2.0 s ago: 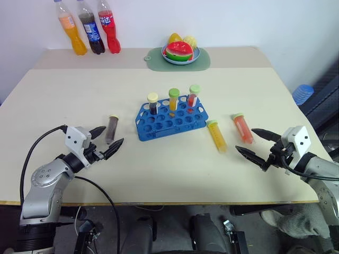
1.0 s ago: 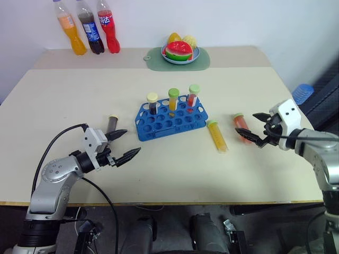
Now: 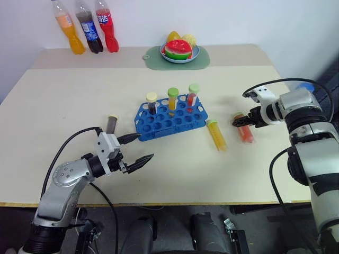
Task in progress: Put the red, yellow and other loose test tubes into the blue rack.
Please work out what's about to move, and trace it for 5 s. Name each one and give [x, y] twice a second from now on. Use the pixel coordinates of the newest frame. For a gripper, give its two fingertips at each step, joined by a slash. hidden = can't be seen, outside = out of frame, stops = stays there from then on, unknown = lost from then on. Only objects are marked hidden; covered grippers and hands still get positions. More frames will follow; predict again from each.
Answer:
red test tube with green cap: [243, 128] [237, 121] [210, 102] [193, 102] [192, 104] [197, 111] [197, 111] [199, 111] [201, 112] [205, 112] [200, 111]
yellow test tube with green cap: [217, 135] [214, 135] [213, 134] [213, 134] [212, 134] [215, 135] [215, 135] [216, 136] [218, 138] [220, 139] [197, 124]
right gripper: [238, 120]/[232, 124] [235, 114]/[228, 119] [211, 94]/[202, 101] [198, 93]/[186, 96] [196, 95]/[186, 98] [202, 101]/[183, 112] [217, 122]/[207, 131] [216, 129]/[210, 133] [215, 132]/[210, 138] [216, 134]/[213, 143] [197, 118]/[190, 125]

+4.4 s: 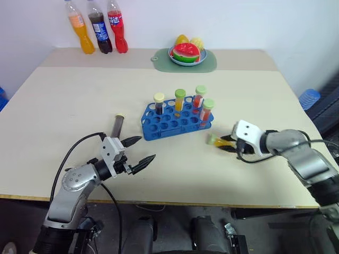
red test tube with green cap: [206, 113] [201, 111] [197, 110] [195, 110] [197, 110] [196, 111] [198, 111] stops
yellow test tube with green cap: [225, 142] [202, 127] [179, 112] [171, 108] [175, 113] [176, 115] [178, 115] stops
dark test tube with cream cap: [117, 129] [113, 130] [108, 131] [107, 131] [109, 130] [108, 131] [109, 130] [110, 129] [111, 128] [133, 107] [148, 106]
left gripper: [142, 137]/[156, 155] [139, 136]/[153, 154] [136, 135]/[150, 153] [123, 127]/[140, 140] [101, 108]/[123, 111] [103, 97]/[109, 95] [104, 108]/[114, 110] [108, 121]/[119, 124] [108, 128]/[115, 127] [135, 104]/[140, 107] [149, 103]/[155, 107]
right gripper: [220, 138]/[218, 147] [200, 121]/[195, 129] [181, 105]/[172, 110] [178, 105]/[167, 112] [188, 120]/[179, 136] [201, 130]/[193, 153] [202, 123]/[195, 149] [203, 124]/[196, 151] [202, 126]/[198, 155] [203, 123]/[198, 150] [205, 123]/[197, 148]

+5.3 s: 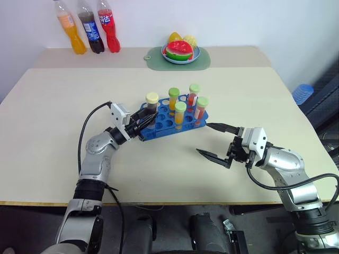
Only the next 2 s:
dark test tube with cream cap: [151, 111] [158, 111] [161, 113] [158, 117] [158, 120]
left gripper: [151, 107]/[158, 112] [156, 108]/[165, 113] [158, 110]/[168, 117] [151, 112]/[163, 125] [139, 118]/[155, 133]

